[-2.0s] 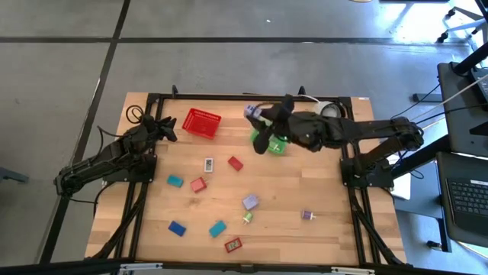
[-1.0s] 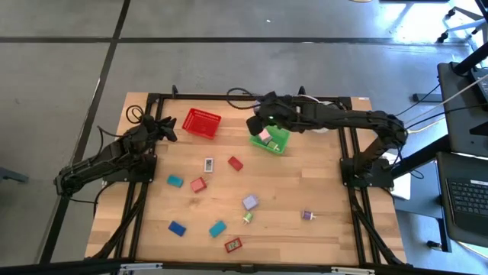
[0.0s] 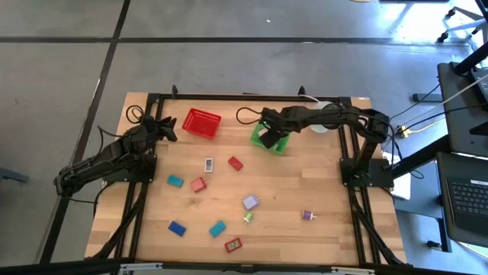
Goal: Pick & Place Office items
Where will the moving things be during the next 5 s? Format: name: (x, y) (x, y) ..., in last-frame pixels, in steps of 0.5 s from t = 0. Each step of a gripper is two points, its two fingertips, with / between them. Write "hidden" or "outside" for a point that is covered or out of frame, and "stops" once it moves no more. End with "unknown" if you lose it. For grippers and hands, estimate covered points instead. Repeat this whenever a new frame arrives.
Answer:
robot's right gripper: (274, 134)/(278, 131) (272, 133)/(279, 128) (266, 129)/(275, 122) (267, 139)/(275, 129) (270, 168)/(276, 157) (284, 206)/(286, 192) (303, 225)/(305, 211) (302, 222)/(304, 209) (303, 220)/(307, 207) (307, 220)/(310, 212) (297, 218)/(299, 212)

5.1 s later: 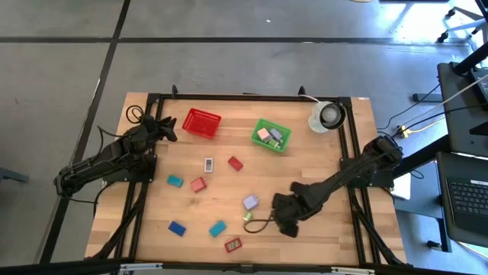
small purple and white charger: hidden (241, 162) (239, 121) hidden hidden hidden hidden hidden (272, 136) stops
robot's right gripper: (287, 215)/(288, 209) (241, 166)/(243, 159) (239, 126)/(243, 119) (249, 132)/(253, 127) (257, 138)/(261, 135) (270, 139)/(275, 136) (271, 141)/(277, 137) (266, 138)/(276, 131) (252, 114)/(261, 106) (265, 104)/(275, 95) (279, 102)/(289, 92)

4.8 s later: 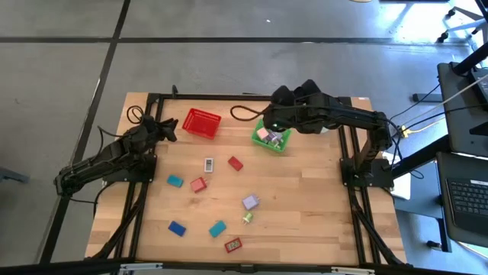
teal eraser: (175, 181) (175, 181) (175, 181) (175, 181) (175, 181) (175, 181) hidden hidden hidden (207, 163) (219, 135)
robot's left gripper: (174, 120)/(178, 120) (181, 117)/(180, 121) (207, 142)/(208, 146) (201, 161)/(200, 167) (195, 172)/(193, 177) (185, 184)/(181, 193) (179, 180)/(177, 190) (179, 173)/(177, 185) (179, 179)/(179, 186) (207, 156)/(208, 164) (230, 114)/(233, 121)

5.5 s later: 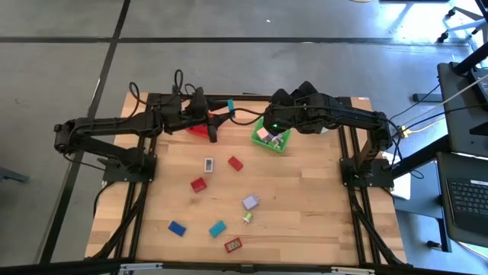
teal eraser: (231, 107) (222, 109) (215, 110) hidden hidden hidden hidden hidden (204, 125) stops
robot's left gripper: (231, 103)/(234, 111) (226, 105)/(230, 111) (211, 112)/(216, 116) (204, 120)/(209, 124) (203, 121)/(209, 126) (202, 121)/(208, 126) (208, 145)/(216, 148) (199, 162)/(211, 163) (203, 163)/(215, 163) stops

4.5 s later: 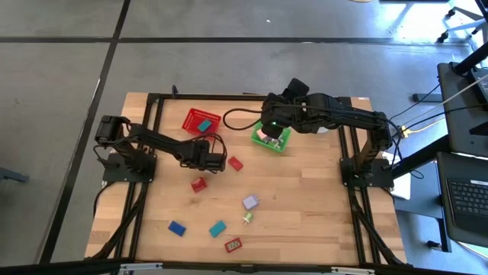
white eraser with barcode label: hidden hidden hidden (236, 128) (230, 118) hidden hidden hidden (197, 126) stops
robot's left gripper: (203, 163)/(214, 164) (206, 164)/(214, 165) (220, 156)/(226, 157) (235, 121)/(240, 126) (223, 109)/(229, 114) (199, 116)/(205, 118) (197, 120)/(203, 122) (196, 121)/(205, 124) (205, 123)/(213, 126) (209, 166)/(215, 172) (197, 204)/(199, 215)
robot's right gripper: (271, 108)/(279, 96) (271, 107)/(279, 96) (268, 108)/(275, 97) (266, 107)/(274, 95) (262, 117)/(268, 105) (258, 138)/(261, 125) (256, 138)/(260, 125) stops

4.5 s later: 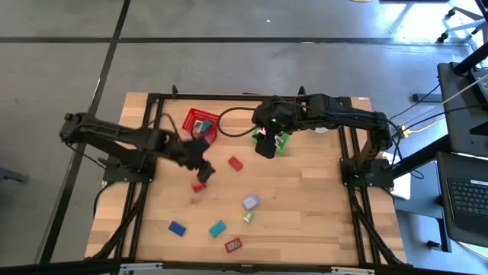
dark blue eraser: (177, 228) (177, 228) (177, 228) (177, 228) (177, 228) (177, 228) (177, 228) (182, 224) (201, 189) (214, 161) (220, 146)
robot's left gripper: (209, 166)/(215, 172) (197, 204)/(199, 215) (183, 221)/(176, 232) (181, 227)/(174, 237) (181, 216)/(174, 230) (181, 221)/(174, 234) (184, 221)/(176, 233) (185, 220)/(182, 227) (205, 188)/(208, 196) (221, 159)/(224, 166) (215, 127)/(222, 132)

